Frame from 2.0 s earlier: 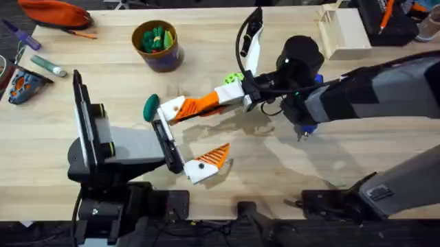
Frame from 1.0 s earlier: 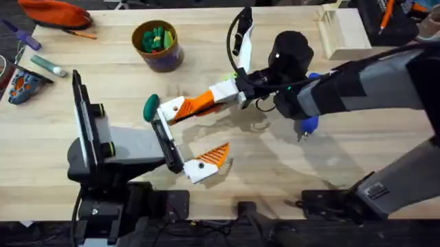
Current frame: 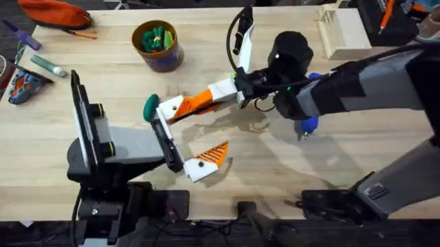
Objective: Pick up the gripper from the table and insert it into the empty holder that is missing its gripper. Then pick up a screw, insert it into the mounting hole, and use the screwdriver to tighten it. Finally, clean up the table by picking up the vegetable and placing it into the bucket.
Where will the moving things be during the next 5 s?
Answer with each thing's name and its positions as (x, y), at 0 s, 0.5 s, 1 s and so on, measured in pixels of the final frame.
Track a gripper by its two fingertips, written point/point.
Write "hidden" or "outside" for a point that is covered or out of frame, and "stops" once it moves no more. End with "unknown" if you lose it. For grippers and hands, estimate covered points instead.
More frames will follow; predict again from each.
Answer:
right gripper: (188, 108)/(194, 114) (187, 107)/(192, 113) (185, 106)/(191, 112) (184, 106)/(190, 111) (184, 106)/(189, 111) (184, 106)/(189, 111) (182, 104)/(191, 110) (179, 98)/(195, 108) (186, 95)/(204, 108) (225, 73)/(239, 89) (237, 73)/(251, 76)

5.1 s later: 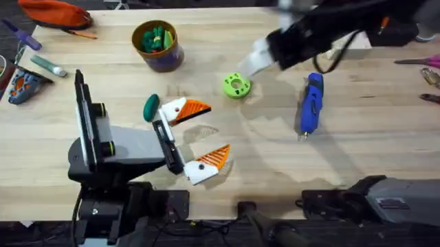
right gripper: (239, 74)/(252, 74) (235, 97)/(258, 77) (228, 100)/(256, 81) (226, 102)/(253, 84) (227, 101)/(250, 86) (227, 101)/(247, 87) (228, 101)/(244, 89) (228, 100)/(243, 90) (228, 99)/(241, 91) (230, 99)/(240, 92) (231, 98)/(240, 93)

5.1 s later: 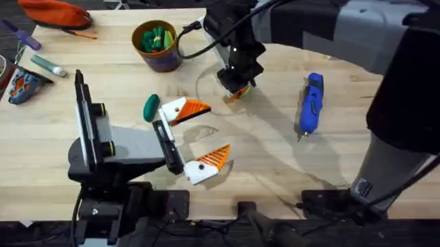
small black screw: (238, 92) (238, 92) (238, 92) (238, 91) (238, 87) (239, 75) (242, 59) hidden hidden hidden hidden
right gripper: (231, 98)/(240, 93) (232, 96)/(240, 92) (234, 95)/(239, 91) (235, 93)/(239, 90) (235, 89)/(239, 86) (237, 75)/(240, 72) (240, 58)/(243, 56) (227, 58)/(232, 56) (206, 70)/(210, 68) (185, 84)/(189, 82) (179, 92)/(183, 89)

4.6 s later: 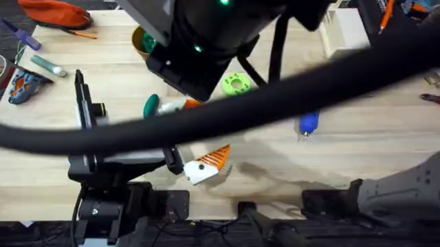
right gripper: (181, 86)/(185, 84) (178, 93)/(183, 91) (176, 99)/(180, 97) (174, 103)/(179, 101) (174, 104)/(178, 102) (174, 106)/(178, 104) (174, 108)/(178, 106) stops

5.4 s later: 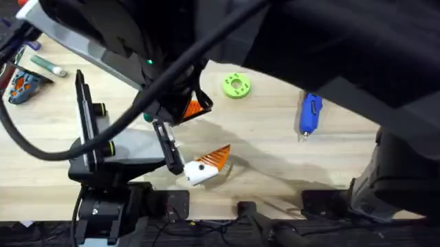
right gripper: (175, 110)/(179, 108) (172, 117)/(181, 103) (170, 124)/(192, 88) (164, 123)/(201, 74) (181, 109)/(229, 66) (216, 88)/(270, 59) (251, 67)/(311, 53) (286, 66)/(341, 66) (308, 75)/(355, 82) (310, 78)/(355, 86) (311, 77)/(355, 86)

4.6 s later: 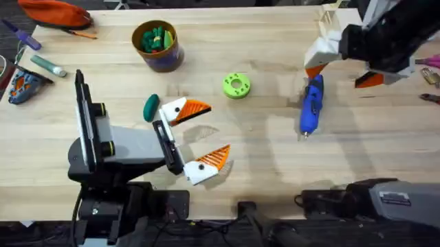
white and orange gripper finger: (184, 110) (184, 110) (184, 110) (184, 110) (187, 115) (191, 124) (193, 128) stops
small black screw: (177, 109) (177, 109) (177, 109) (177, 109) (179, 114) (183, 125) (185, 129) stops
left gripper: (211, 108)/(230, 144) (211, 108)/(230, 144) (211, 107)/(230, 144) (210, 107)/(230, 144) (214, 113)/(227, 139) (218, 121)/(222, 130) (220, 125)/(221, 126) stops
right gripper: (310, 79)/(355, 87) (311, 77)/(355, 86) (311, 75)/(355, 85) (312, 73)/(355, 84) (312, 73)/(355, 84) (312, 73)/(355, 84) (308, 77)/(350, 88) (303, 85)/(341, 95) (298, 89)/(333, 99) (296, 92)/(330, 100) (297, 94)/(329, 103)

